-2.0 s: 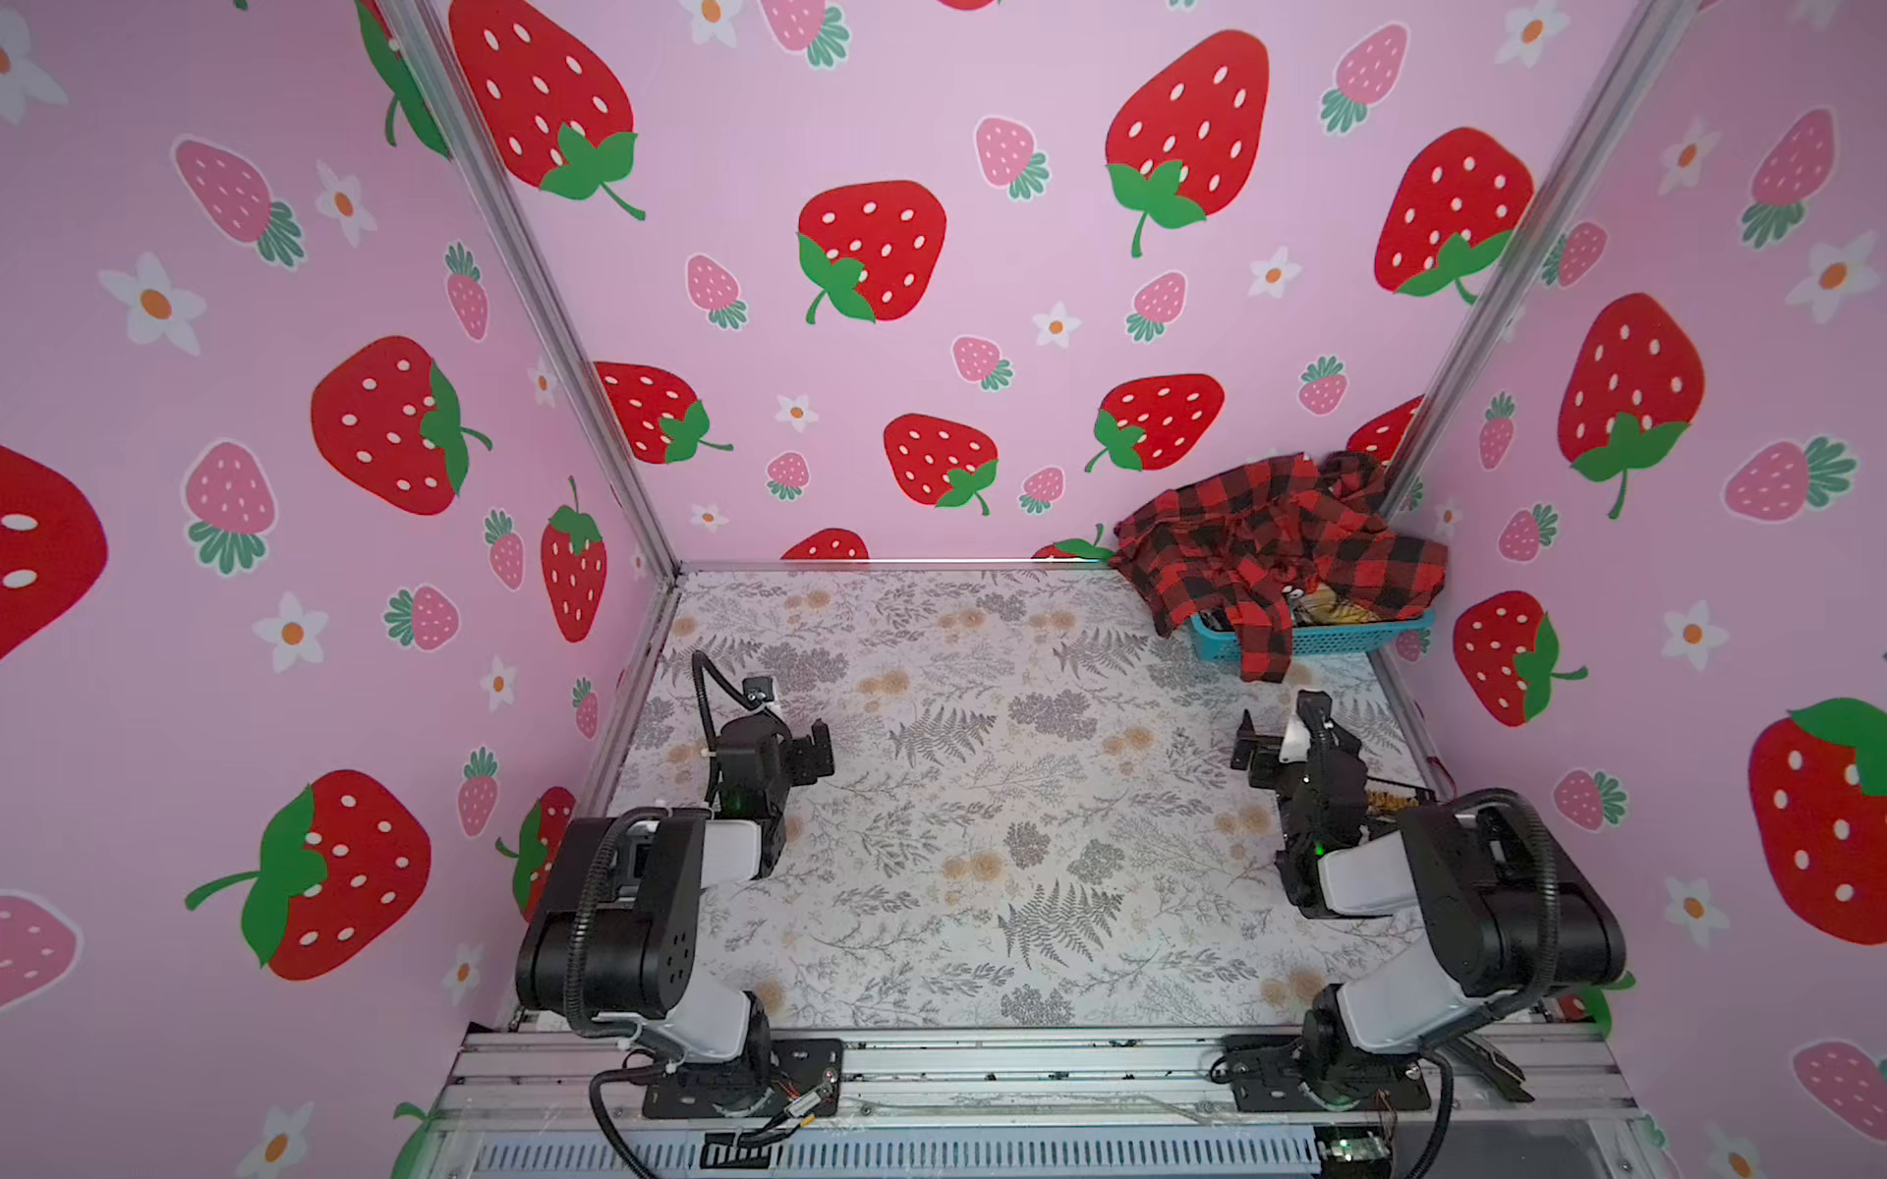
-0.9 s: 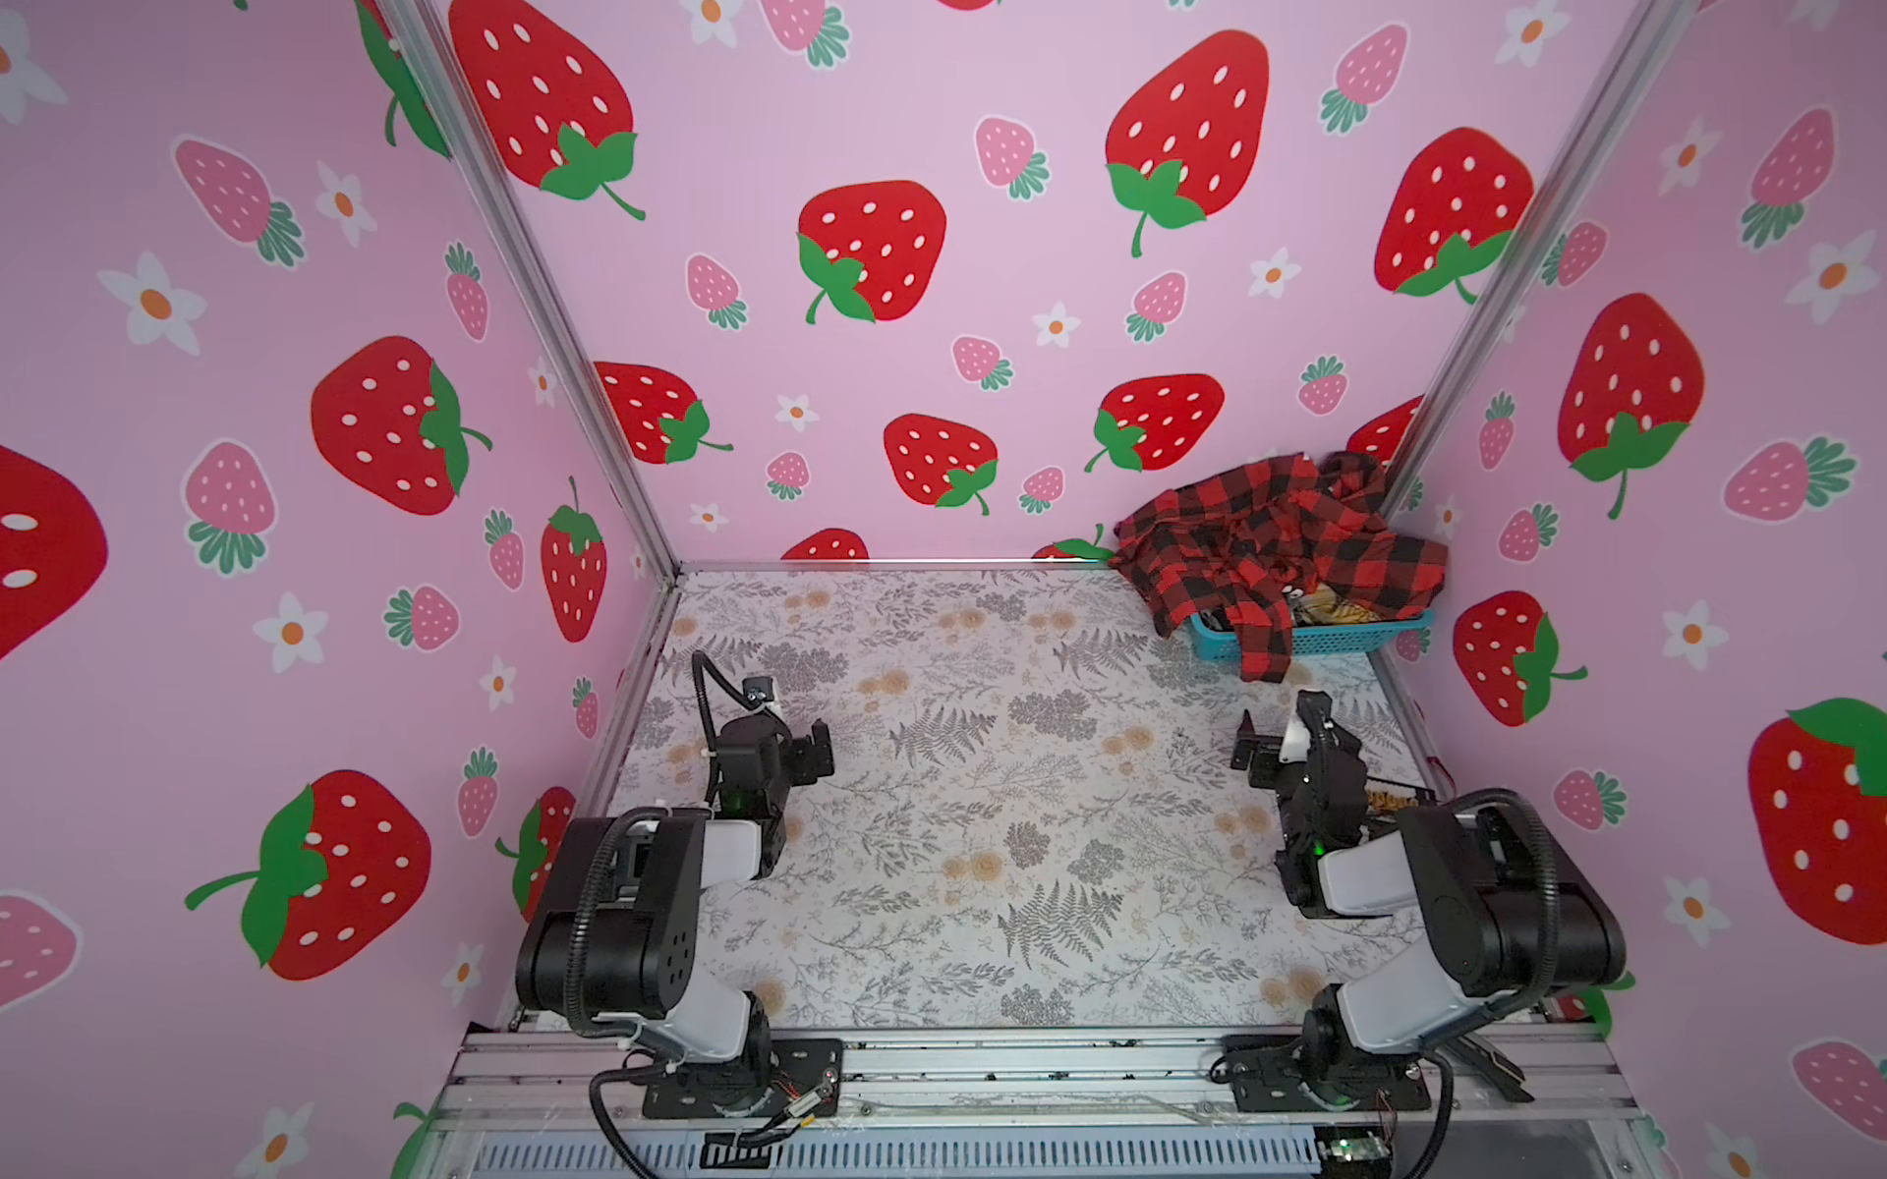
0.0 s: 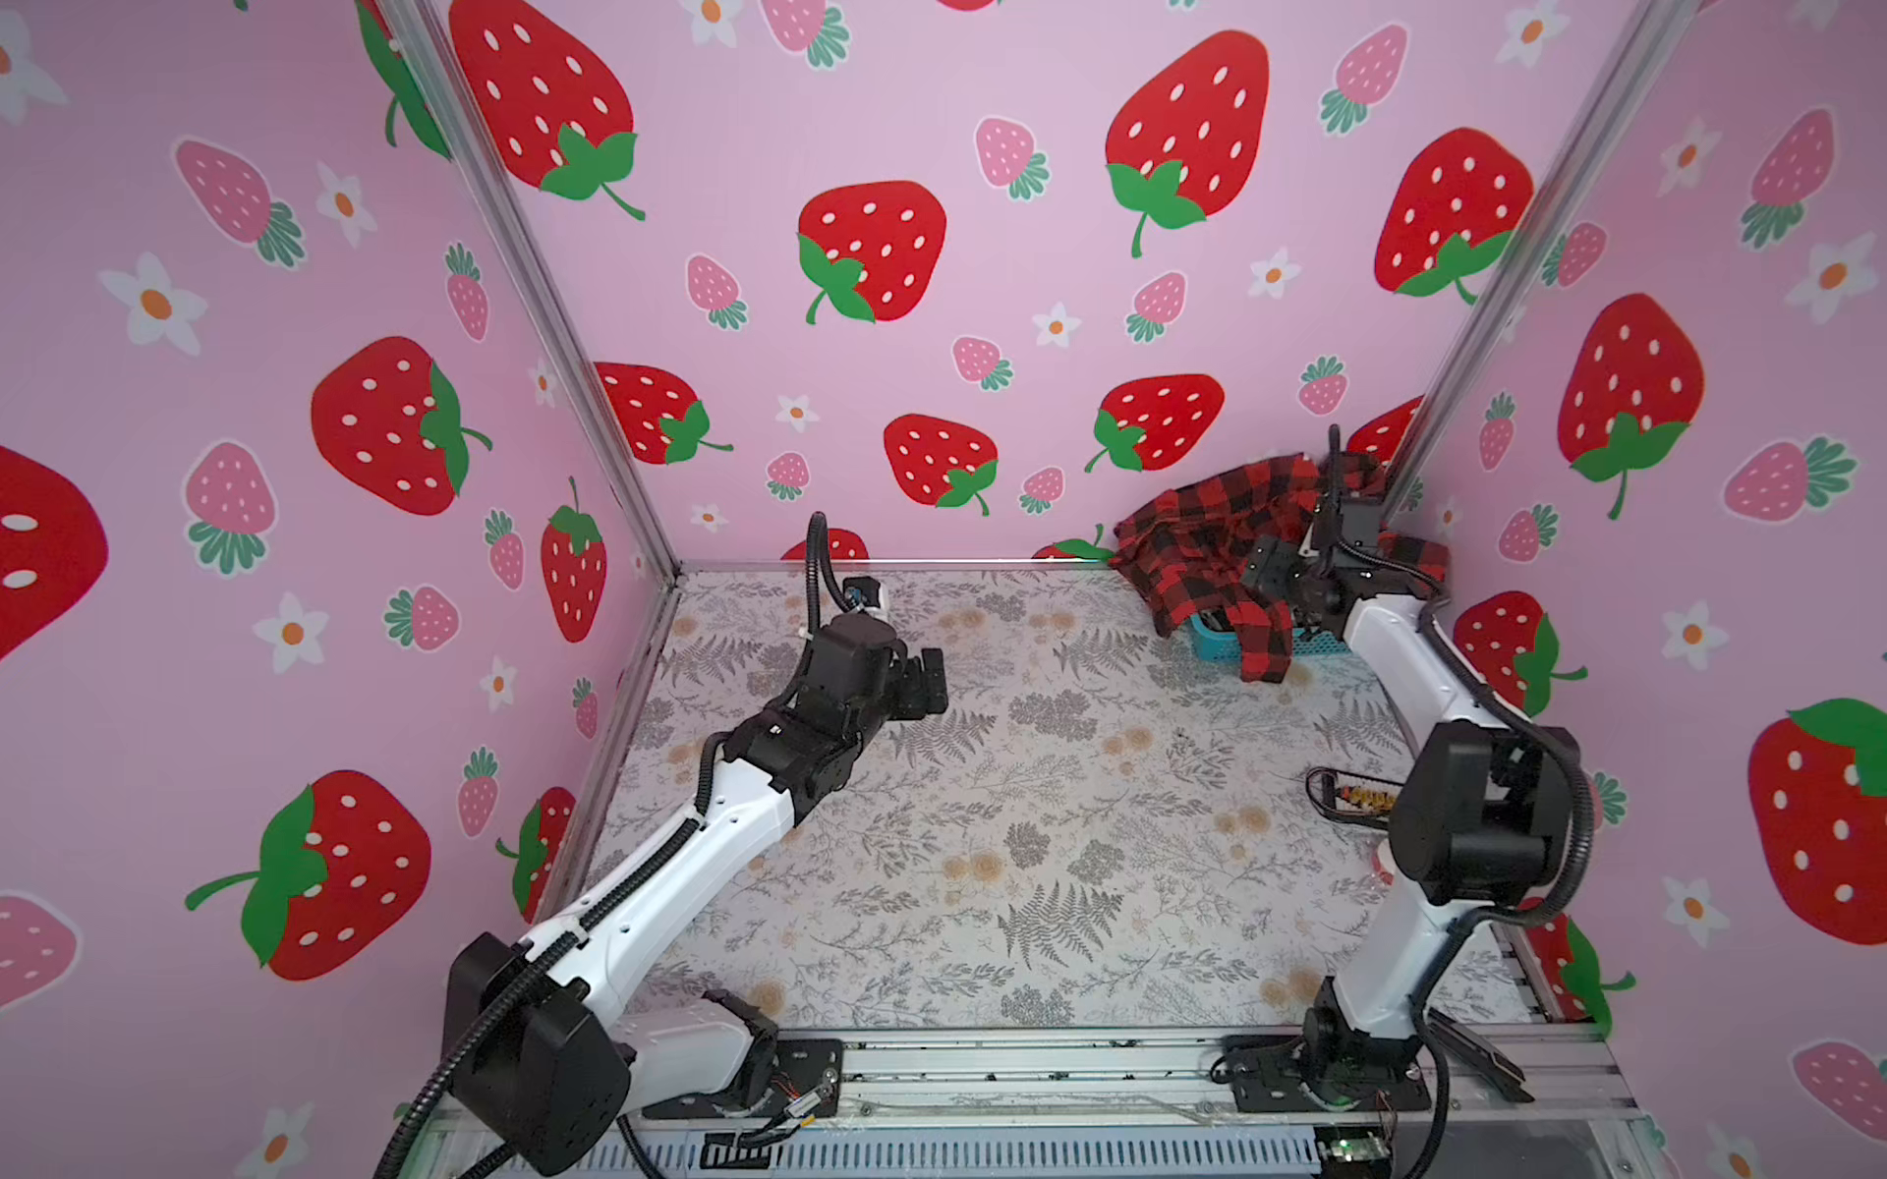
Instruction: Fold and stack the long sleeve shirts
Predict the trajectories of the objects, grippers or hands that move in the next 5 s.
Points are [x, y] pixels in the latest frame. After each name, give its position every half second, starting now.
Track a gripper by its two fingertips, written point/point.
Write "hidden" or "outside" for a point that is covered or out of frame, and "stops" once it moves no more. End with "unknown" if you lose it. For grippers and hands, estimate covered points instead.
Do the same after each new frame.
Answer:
red and black plaid shirt: [1274, 548] [1274, 548] [1232, 551] [1005, 730] [945, 831] [997, 828] [992, 822] [969, 745] [943, 634] [951, 712] [932, 689]
robot's left gripper: [867, 658]/[938, 655] [866, 681]/[933, 676] [825, 679]/[890, 662] [735, 730]/[790, 689] [773, 784]/[827, 745] [818, 838]/[887, 801] [840, 881]/[906, 849] [871, 674]/[871, 674] [825, 570]/[825, 570] [828, 638]/[828, 638] [834, 625]/[835, 625]
robot's right gripper: [1264, 549]/[1324, 578] [1250, 592]/[1255, 594] [1117, 494]/[1119, 494] [1024, 522]/[1026, 520] [1179, 646]/[1181, 646] [1143, 651]/[1210, 667] [974, 742]/[1018, 746] [979, 593]/[980, 593] [1056, 533]/[1057, 532] [1057, 608]/[1058, 607] [1051, 575]/[1053, 575]

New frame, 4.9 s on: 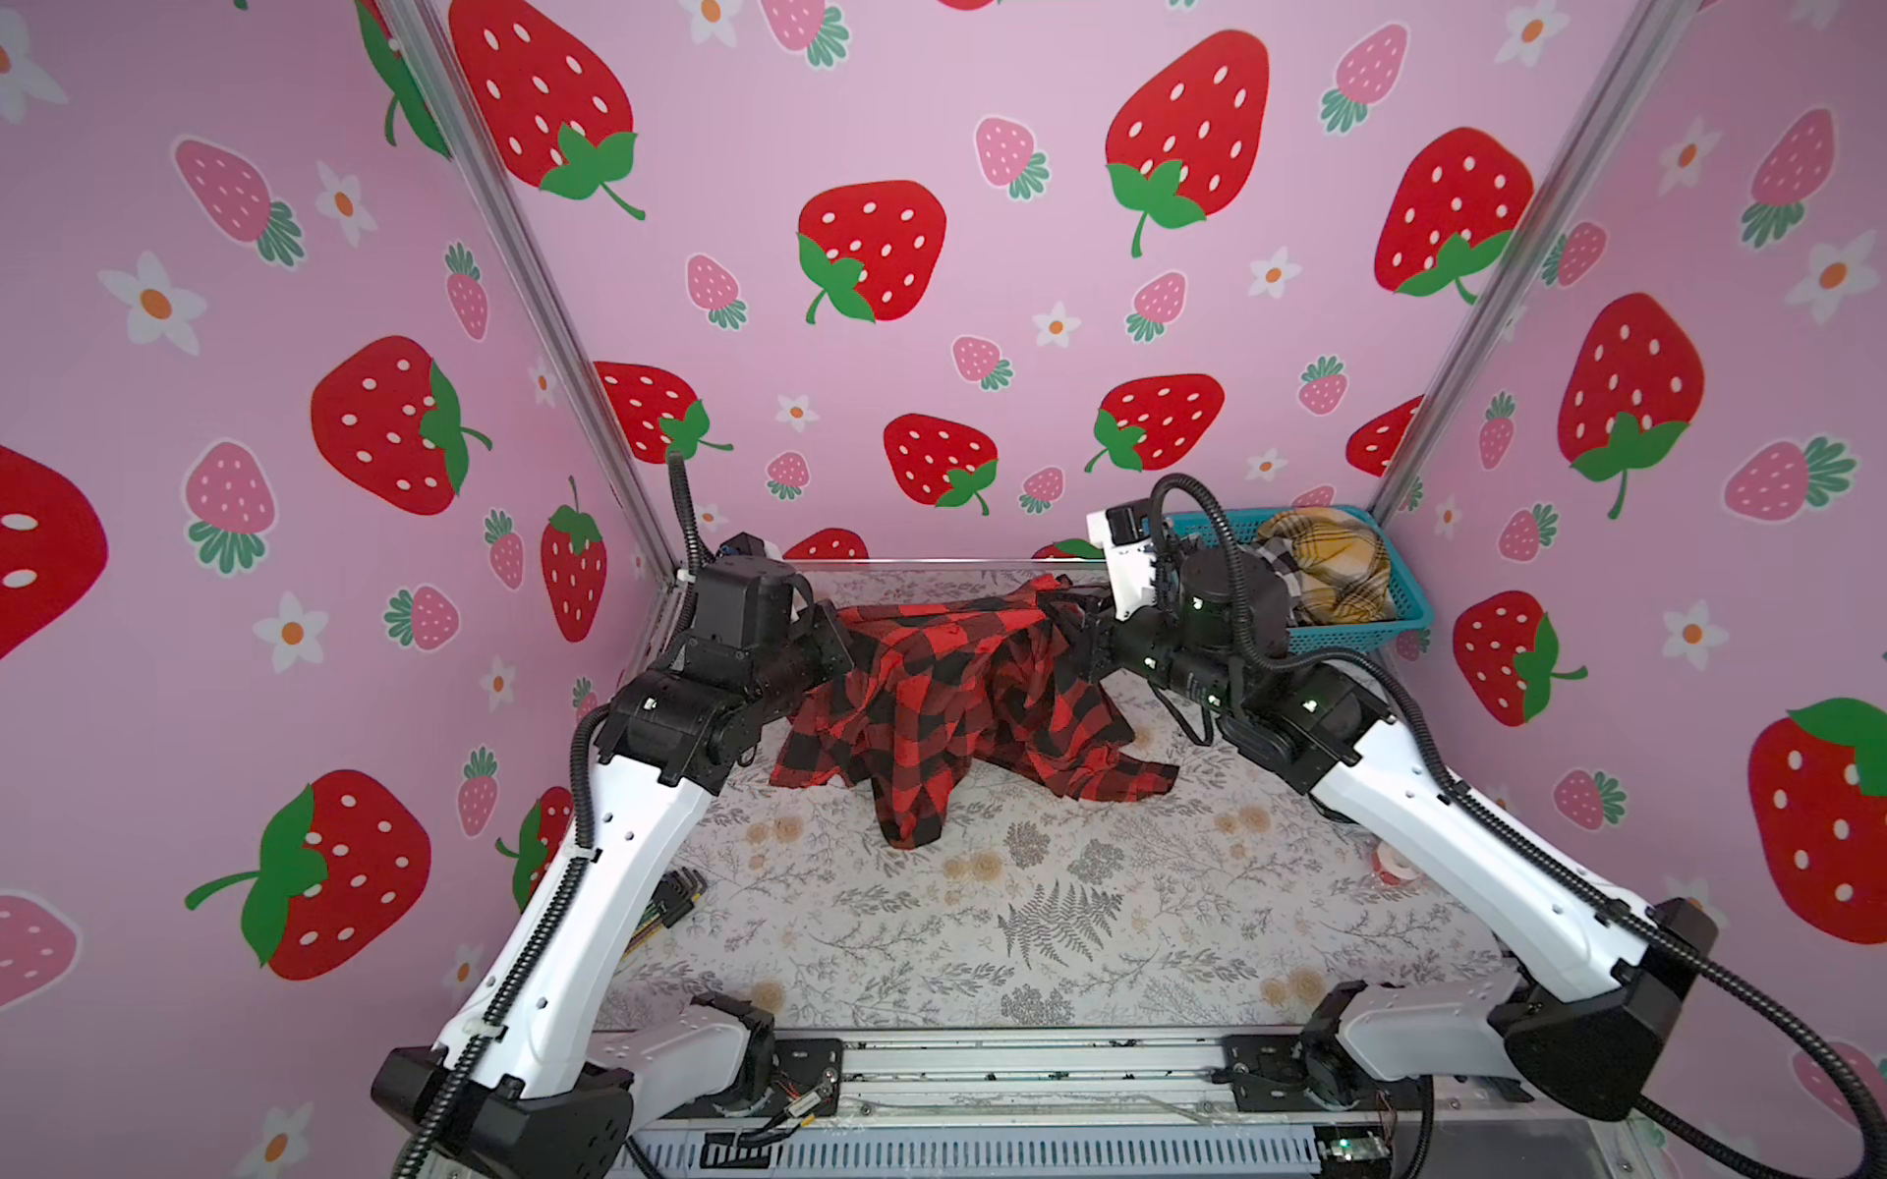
red and black plaid shirt: [955, 699] [867, 663] [857, 690] [852, 704] [854, 712] [900, 704] [932, 713] [938, 716] [952, 716] [988, 643] [980, 686]
robot's left gripper: [834, 630]/[834, 630] [745, 531]/[772, 507] [757, 769]/[811, 714] [875, 802]/[925, 767] [936, 761]/[955, 746] [944, 556]/[945, 556] [848, 630]/[895, 588] [803, 867]/[843, 828] [816, 810]/[843, 789] [775, 606]/[776, 606] [776, 645]/[793, 620]
robot's right gripper: [1050, 590]/[1051, 590] [1041, 424]/[1097, 428] [1060, 735]/[1116, 732] [1060, 757]/[1100, 758] [1095, 788]/[1096, 788] [1160, 777]/[1161, 777] [1271, 755]/[1272, 755] [1239, 714]/[1240, 714] [1234, 709]/[1235, 709] [1312, 516]/[1312, 516] [1341, 488]/[1341, 488]

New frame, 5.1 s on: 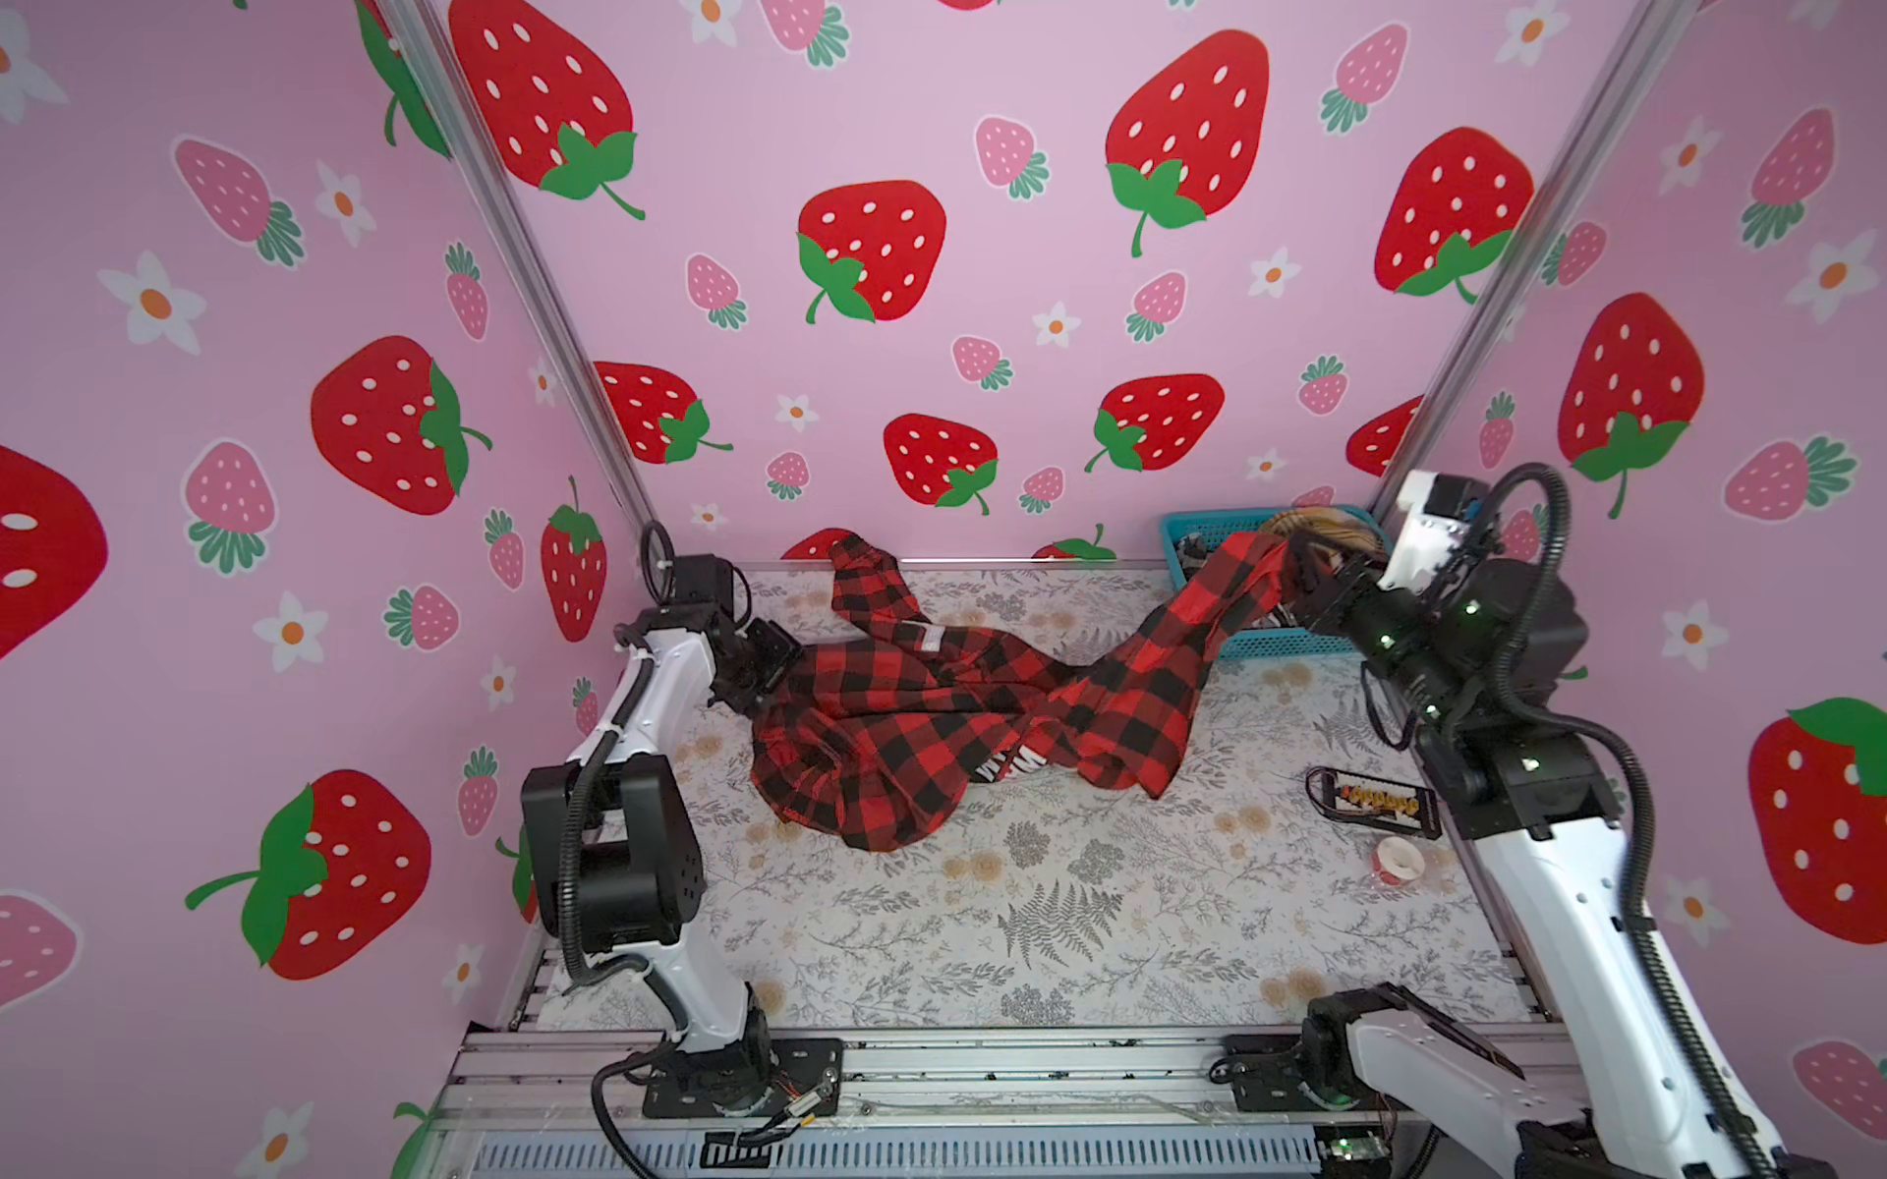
red and black plaid shirt: [976, 702] [976, 722] [976, 722] [973, 686] [983, 551] [1020, 607] [979, 651] stops
robot's left gripper: [778, 693]/[806, 656] [818, 872]/[858, 834] [841, 853]/[860, 832] [847, 781]/[847, 781] [752, 396]/[752, 396] [798, 808]/[826, 771] [801, 879]/[833, 823] [809, 789]/[834, 750] [834, 780]/[834, 780] [809, 815]/[809, 815] [814, 800]/[838, 766]
robot's right gripper: [1300, 535]/[1300, 535] [1258, 604]/[1258, 604] [1257, 610]/[1257, 610] [1251, 605]/[1251, 605] [1461, 331]/[1461, 331] [1285, 691]/[1285, 691] [1255, 760]/[1255, 760] [1241, 751]/[1241, 751] [1200, 744]/[1201, 744] [1203, 719]/[1203, 719] [1087, 809]/[1092, 805]

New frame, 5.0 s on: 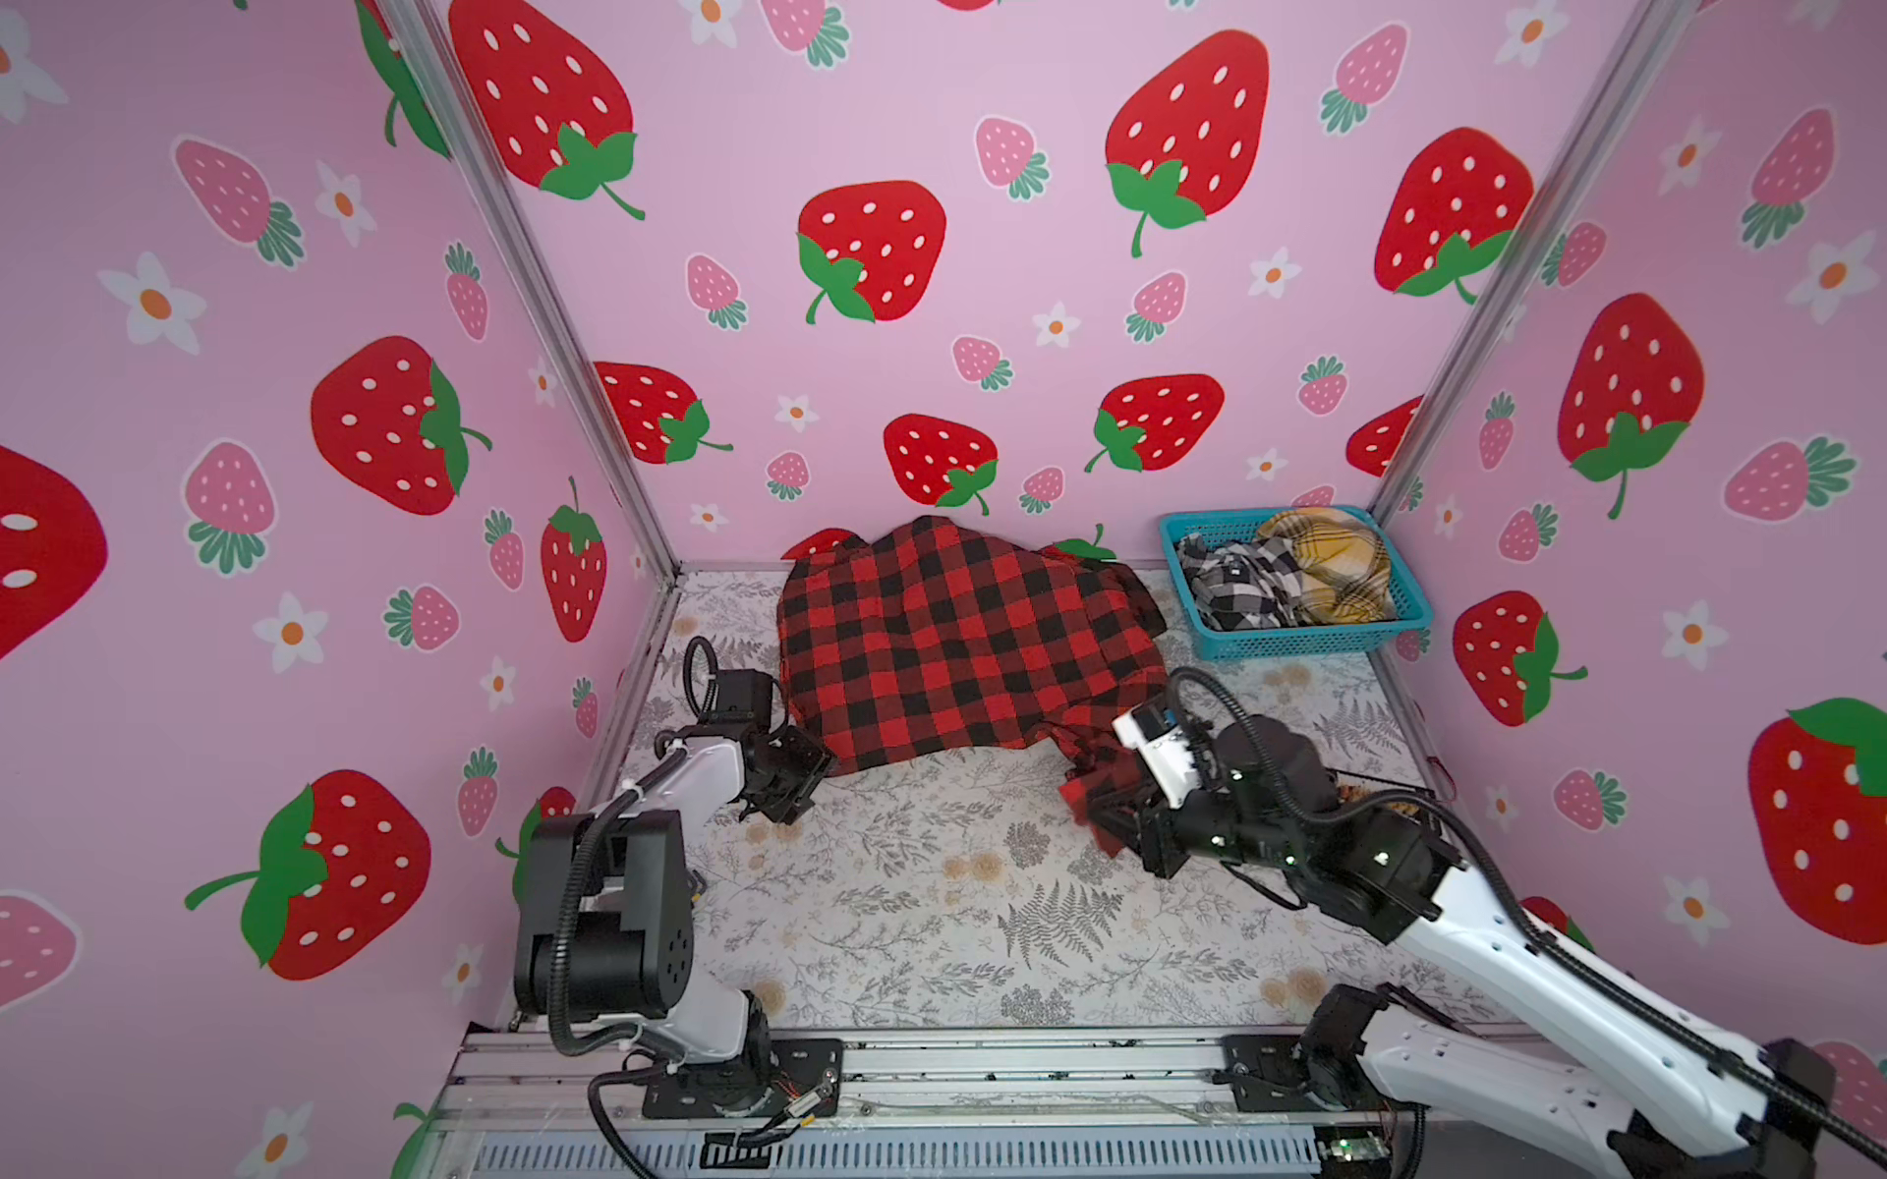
red and black plaid shirt: [970, 651] [976, 660] [981, 670] [985, 675] [985, 677] [987, 678] [973, 712] [962, 577] [972, 686] [991, 758] [991, 716]
robot's left gripper: [814, 800]/[838, 766] [807, 794]/[834, 754] [808, 788]/[833, 752] [808, 786]/[831, 751] [828, 769]/[828, 769] [776, 713]/[776, 713] [782, 838]/[782, 838] [706, 458]/[706, 458] [777, 865]/[777, 865] [783, 864]/[783, 864] [805, 691]/[805, 691]
robot's right gripper: [1087, 809]/[1092, 806] [1119, 758]/[1183, 756] [1161, 703]/[1205, 719] [1152, 698]/[1164, 703] [1154, 697]/[1155, 697] [1182, 665]/[1182, 665] [1179, 788]/[1179, 788] [1246, 421]/[1246, 421] [1196, 766]/[1196, 766] [1186, 806]/[1186, 806] [1135, 623]/[1169, 637]

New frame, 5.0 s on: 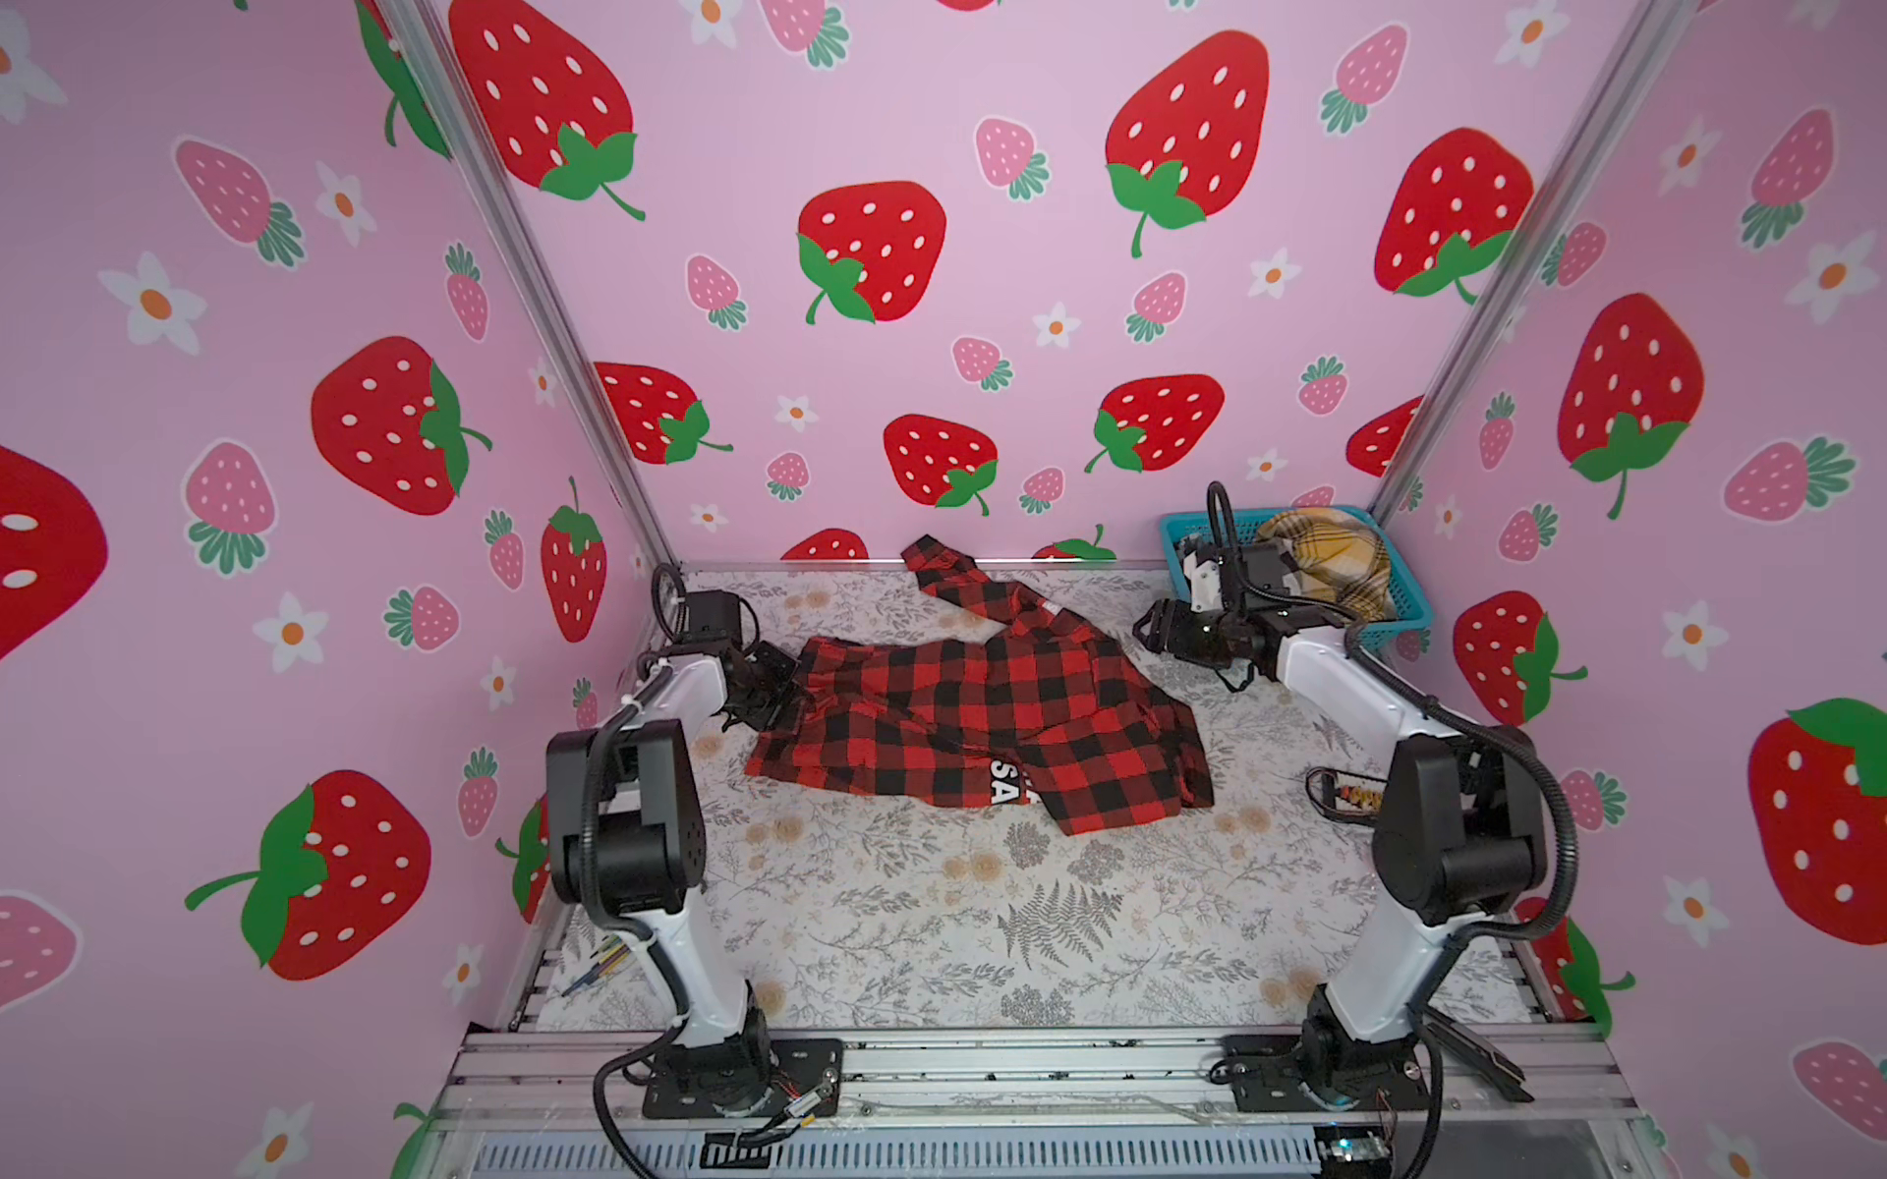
red and black plaid shirt: [991, 716] [991, 717] [991, 719] [991, 739] [1001, 656] [998, 636] [992, 683] [986, 730] [983, 738] stops
robot's left gripper: [805, 691]/[805, 691] [816, 727]/[816, 727] [818, 728]/[818, 728] [810, 712]/[810, 712] [793, 611]/[793, 611] [767, 635]/[767, 635] [815, 842]/[815, 842] [815, 840]/[815, 840] [815, 839]/[815, 839] [795, 647]/[795, 647] [795, 735]/[795, 735]
robot's right gripper: [1135, 623]/[1169, 637] [1086, 849]/[1124, 851] [1078, 817]/[1087, 818] [1141, 768]/[1142, 768] [1187, 535]/[1188, 535] [1215, 606]/[1216, 606] [1144, 884]/[1145, 885] [1082, 804]/[1131, 807] [1159, 888]/[1168, 889] [1364, 454]/[1366, 456] [1436, 593]/[1438, 594]

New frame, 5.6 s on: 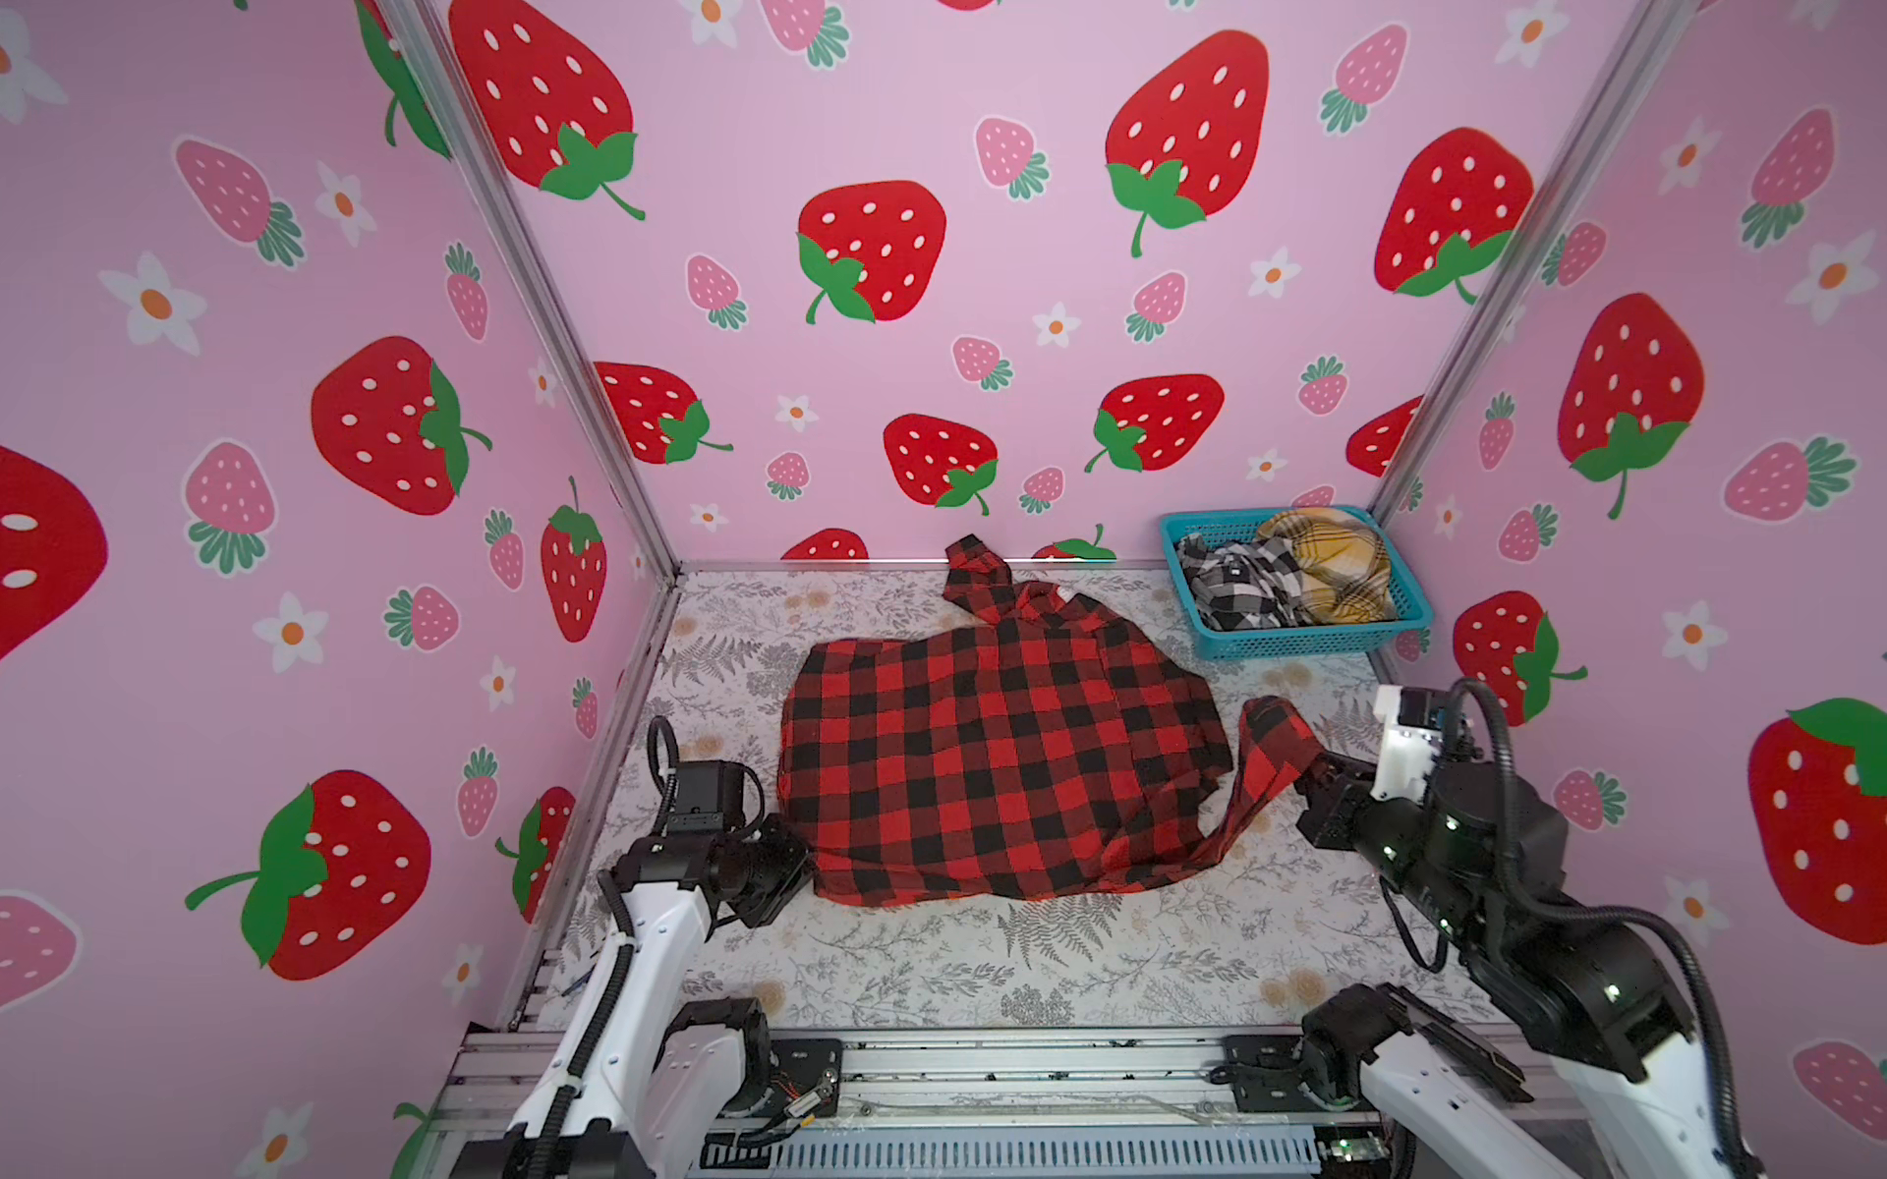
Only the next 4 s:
red and black plaid shirt: [1000, 758] [997, 725] [995, 708] stops
robot's left gripper: [814, 869]/[814, 869] [803, 769]/[803, 769] [795, 730]/[795, 730] [783, 742]/[801, 711] [793, 757]/[817, 724] [866, 793]/[896, 760] [984, 757]/[1014, 738] [968, 759]/[996, 749] [967, 727]/[969, 727]
robot's right gripper: [1294, 749]/[1295, 750] [1206, 609]/[1208, 609] [1197, 528]/[1198, 529] [1147, 549]/[1148, 549] [998, 681]/[1018, 679] [1011, 747]/[1050, 750] [1091, 737]/[1101, 740] [1104, 751]/[1110, 754] [1105, 737]/[1131, 754]

